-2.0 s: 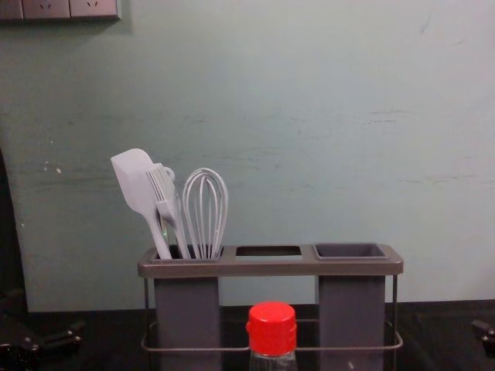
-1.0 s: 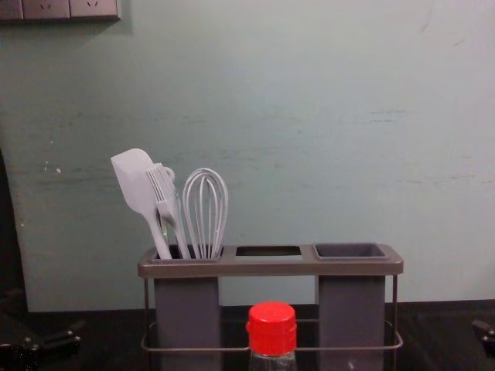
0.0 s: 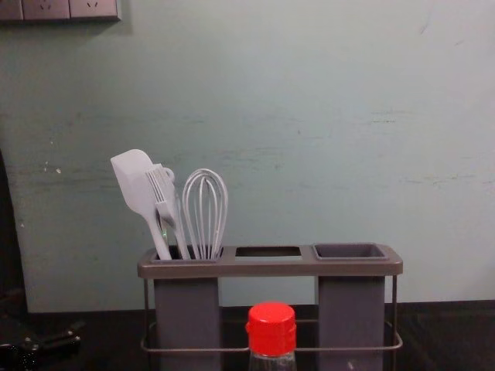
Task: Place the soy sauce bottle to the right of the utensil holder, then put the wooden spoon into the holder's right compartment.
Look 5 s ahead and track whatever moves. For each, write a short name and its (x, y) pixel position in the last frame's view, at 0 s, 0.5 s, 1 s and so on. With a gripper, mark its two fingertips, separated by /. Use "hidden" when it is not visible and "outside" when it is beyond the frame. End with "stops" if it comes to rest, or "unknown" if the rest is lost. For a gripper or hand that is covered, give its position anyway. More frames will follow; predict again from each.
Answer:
soy sauce bottle with red cap: (272, 340) (272, 340) (272, 340) (272, 340) (272, 340) (272, 340) (273, 340) (273, 339) (288, 334) (382, 318) (490, 344)
robot's right gripper: outside outside outside/(406, 336) outside/(331, 322) outside/(292, 313) (228, 366)/(265, 310) (230, 362)/(264, 311) (239, 347)/(257, 320) (255, 334)/(268, 314) (351, 295)/(359, 277) outside

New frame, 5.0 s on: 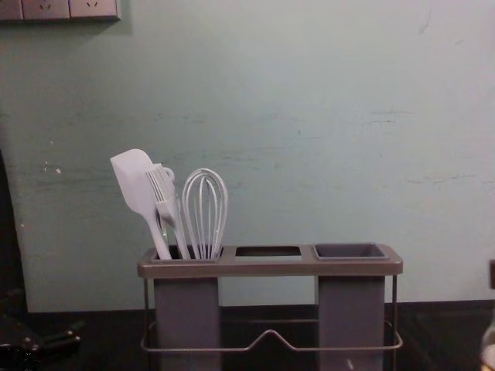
soy sauce bottle with red cap: (490, 344) (487, 335) (469, 310) (451, 311) (450, 312) (448, 313) stops
robot's right gripper: outside (488, 250)/outside (448, 248)/(460, 239) (426, 252)/(438, 244) (421, 257)/(433, 249) (424, 259)/(436, 251) (424, 259)/(436, 251) (417, 263)/(442, 246) (415, 266)/(446, 244) (429, 249)/(460, 227) (482, 213)/outside

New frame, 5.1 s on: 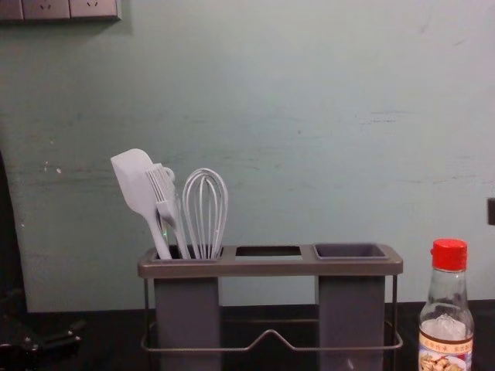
robot's right gripper: (493, 215)/outside (459, 311)/(488, 266) outside outside outside outside outside outside outside outside outside

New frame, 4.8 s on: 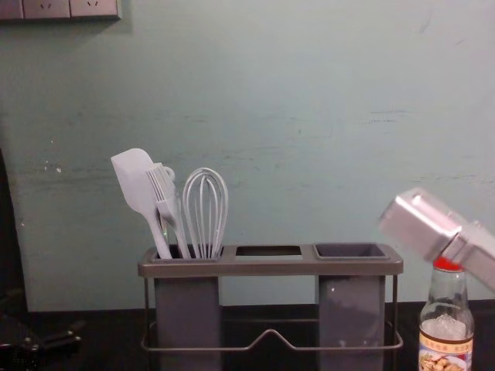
wooden spoon: hidden (357, 339) (394, 237) (368, 180) (342, 124) (329, 120) (318, 125) (310, 138) (309, 150) (316, 169) (327, 189)
robot's right gripper: outside (332, 363)/(369, 320) (320, 216)/(363, 182) (304, 93)/(355, 73) (285, 65)/(336, 50) (279, 78)/(328, 60) (265, 84)/(312, 64) (260, 97)/(306, 76) (259, 110)/(305, 89) (265, 130)/(311, 108) (281, 148)/(327, 125)

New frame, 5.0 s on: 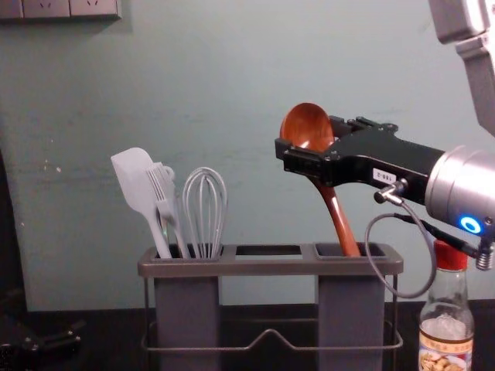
wooden spoon: (327, 189) (331, 206) (339, 233) (339, 236) (332, 255) (331, 261) stops
robot's right gripper: (281, 148)/(327, 125) (290, 163)/(337, 141) (301, 190)/(348, 166) (304, 194)/(351, 170) (300, 196)/(356, 168) (300, 192)/(355, 163) (306, 162)/(363, 132) (361, 173)/(415, 139) (423, 257)/(470, 215) (431, 359)/(481, 313) outside/(485, 346)

